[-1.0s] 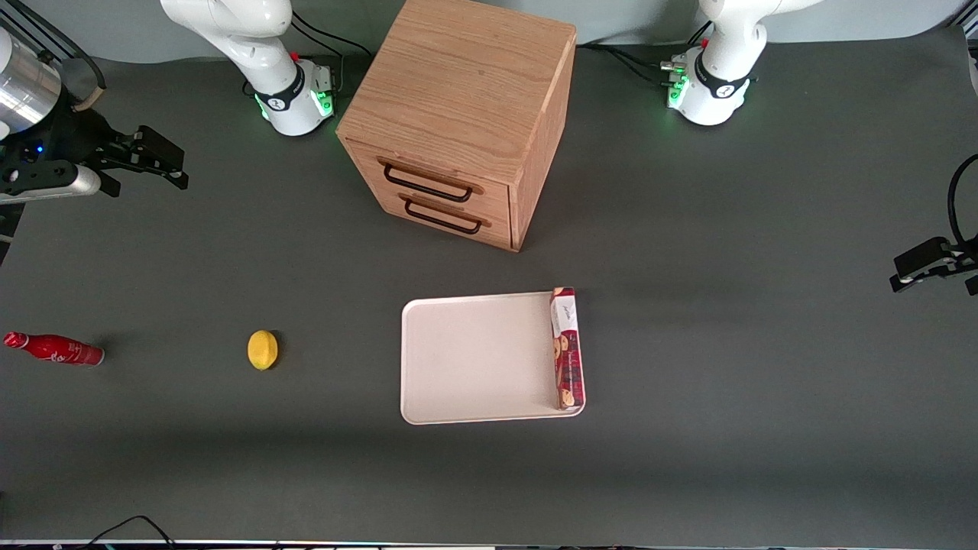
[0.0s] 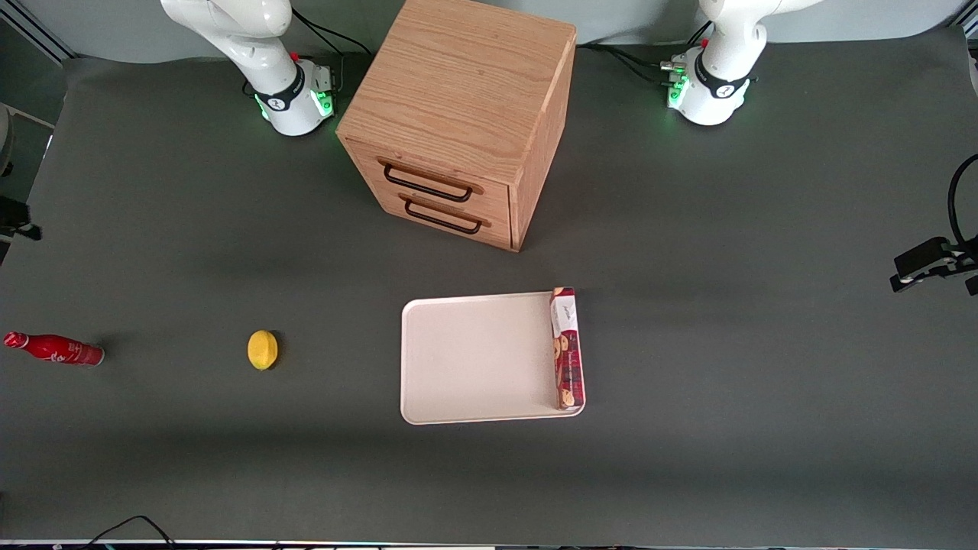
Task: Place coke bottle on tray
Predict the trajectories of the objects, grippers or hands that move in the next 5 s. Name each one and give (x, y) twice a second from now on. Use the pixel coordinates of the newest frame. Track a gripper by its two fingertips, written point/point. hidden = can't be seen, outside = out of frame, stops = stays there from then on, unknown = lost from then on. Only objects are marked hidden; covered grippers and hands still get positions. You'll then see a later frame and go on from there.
red coke bottle: (57, 350) (57, 350) (57, 350) (57, 350) (57, 350) (57, 350) (57, 350) (36, 319) (68, 274) (239, 259) (377, 290)
gripper: outside/(38, 237) outside/(4, 288) outside/(25, 322) outside/(31, 331) (1, 361)/(35, 338) (14, 354)/(30, 344) (14, 353)/(28, 343) outside outside/(2, 252) (194, 247)/(213, 237) (363, 285)/(381, 284)

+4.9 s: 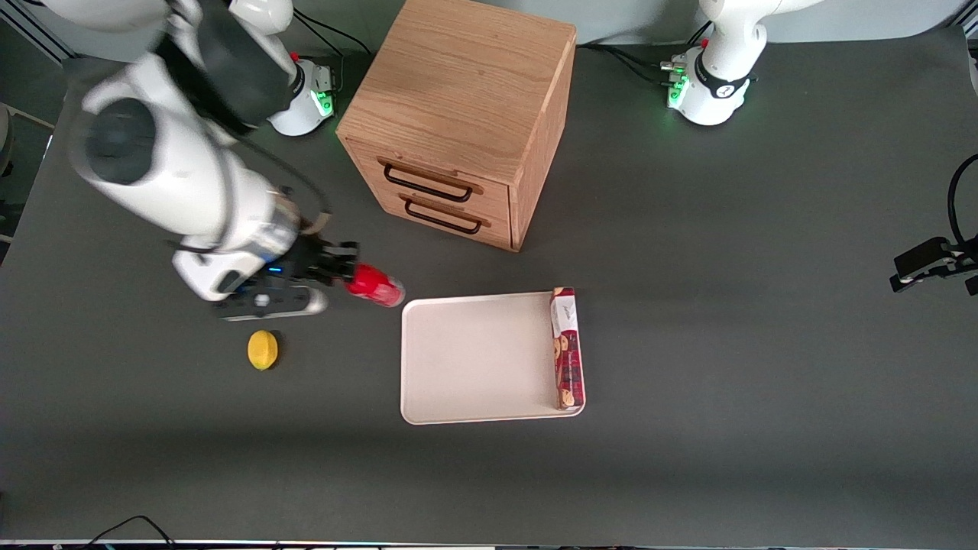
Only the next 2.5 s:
red coke bottle: (368, 283) (407, 313) (416, 319) (423, 324) stops
gripper: (335, 281)/(353, 279) (383, 305)/(399, 307) (401, 320)/(416, 323) (384, 313)/(425, 323) (242, 216)/(308, 221) (99, 198)/(160, 200)

